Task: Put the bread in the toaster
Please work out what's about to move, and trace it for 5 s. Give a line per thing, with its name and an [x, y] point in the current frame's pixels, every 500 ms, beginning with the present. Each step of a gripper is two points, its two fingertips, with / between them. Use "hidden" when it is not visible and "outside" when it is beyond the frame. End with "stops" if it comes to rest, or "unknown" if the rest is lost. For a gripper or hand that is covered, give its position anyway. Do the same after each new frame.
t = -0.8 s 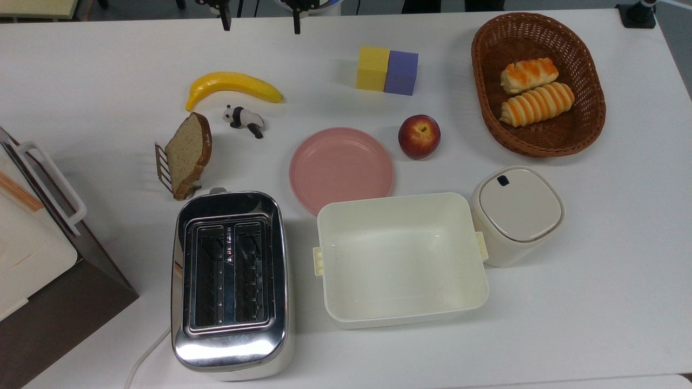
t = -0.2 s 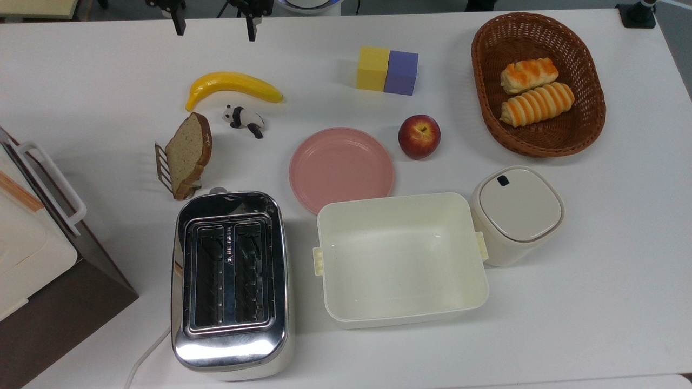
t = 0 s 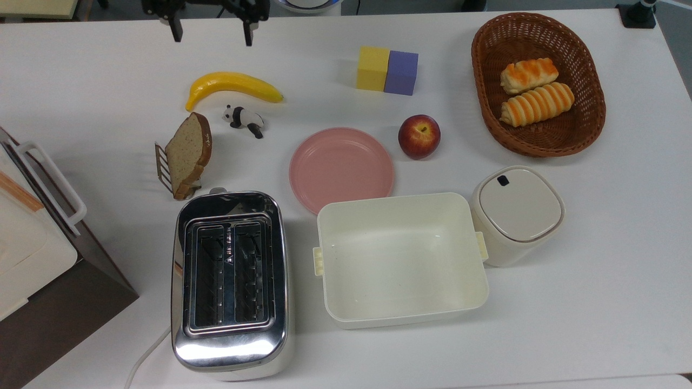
slice of brown bread: [188, 156] [188, 156] [188, 156] [188, 156] [188, 156] [188, 156] [187, 156] [186, 156] [180, 155] stops
gripper: [181, 39]/[245, 43] [151, 69]/[212, 76] [153, 123]/[208, 129] [175, 134]/[229, 137] [179, 135]/[232, 137] [173, 132]/[224, 135] [182, 136]/[217, 138] [195, 139]/[202, 139] [186, 137]/[193, 138] [174, 132]/[181, 133] [173, 129]/[181, 130]

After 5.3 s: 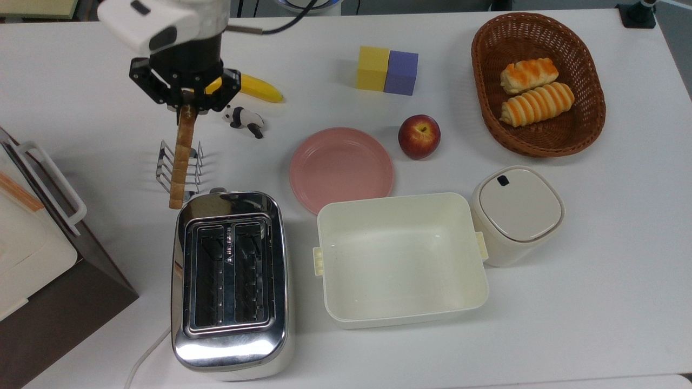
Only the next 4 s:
slice of brown bread: [183, 152] [200, 181] [237, 215] [251, 227] [258, 237] [258, 259] [256, 277] stops
gripper: [182, 120]/[191, 121] [189, 146]/[200, 147] [232, 181]/[242, 181] [245, 190]/[255, 189] [254, 205]/[263, 204] [239, 204]/[269, 202] [206, 184]/[275, 185] [187, 31]/[261, 40] outside

